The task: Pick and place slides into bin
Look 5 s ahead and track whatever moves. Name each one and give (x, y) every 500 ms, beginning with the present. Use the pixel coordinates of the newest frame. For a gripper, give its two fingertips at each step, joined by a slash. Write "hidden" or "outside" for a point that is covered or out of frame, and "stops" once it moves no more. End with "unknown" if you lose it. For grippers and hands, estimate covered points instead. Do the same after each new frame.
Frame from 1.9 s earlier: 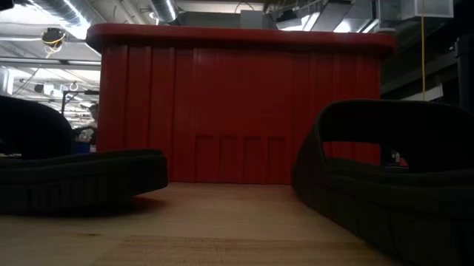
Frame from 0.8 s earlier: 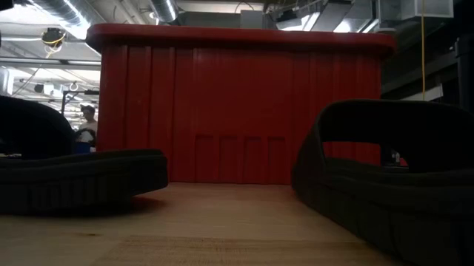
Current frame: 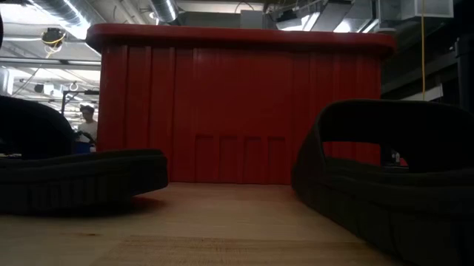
pale pink slide sandal: hidden hidden hidden (11, 140) (115, 39) hidden hidden hidden hidden hidden (256, 0)

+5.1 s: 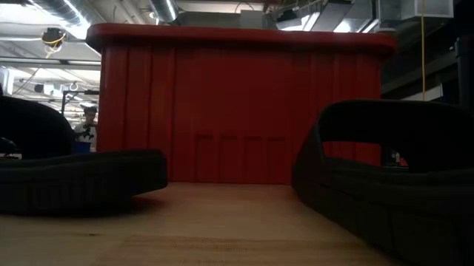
pale pink slide sandal: (256, 0) (259, 1) hidden hidden hidden hidden (237, 1) (241, 0) (243, 9) hidden hidden
right gripper: outside outside outside outside outside outside outside outside outside (238, 58)/(250, 58) (237, 76)/(249, 76)

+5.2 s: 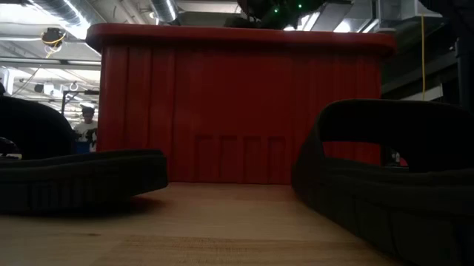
right gripper: (237, 83)/(249, 83) (237, 99)/(249, 99) (237, 115)/(249, 115) (238, 130)/(250, 130) (241, 134)/(253, 134) (241, 137)/(253, 137) (241, 137)/(253, 137) (241, 137)/(253, 137) (237, 134)/(255, 134) (234, 132)/(258, 132) (231, 129)/(261, 129)

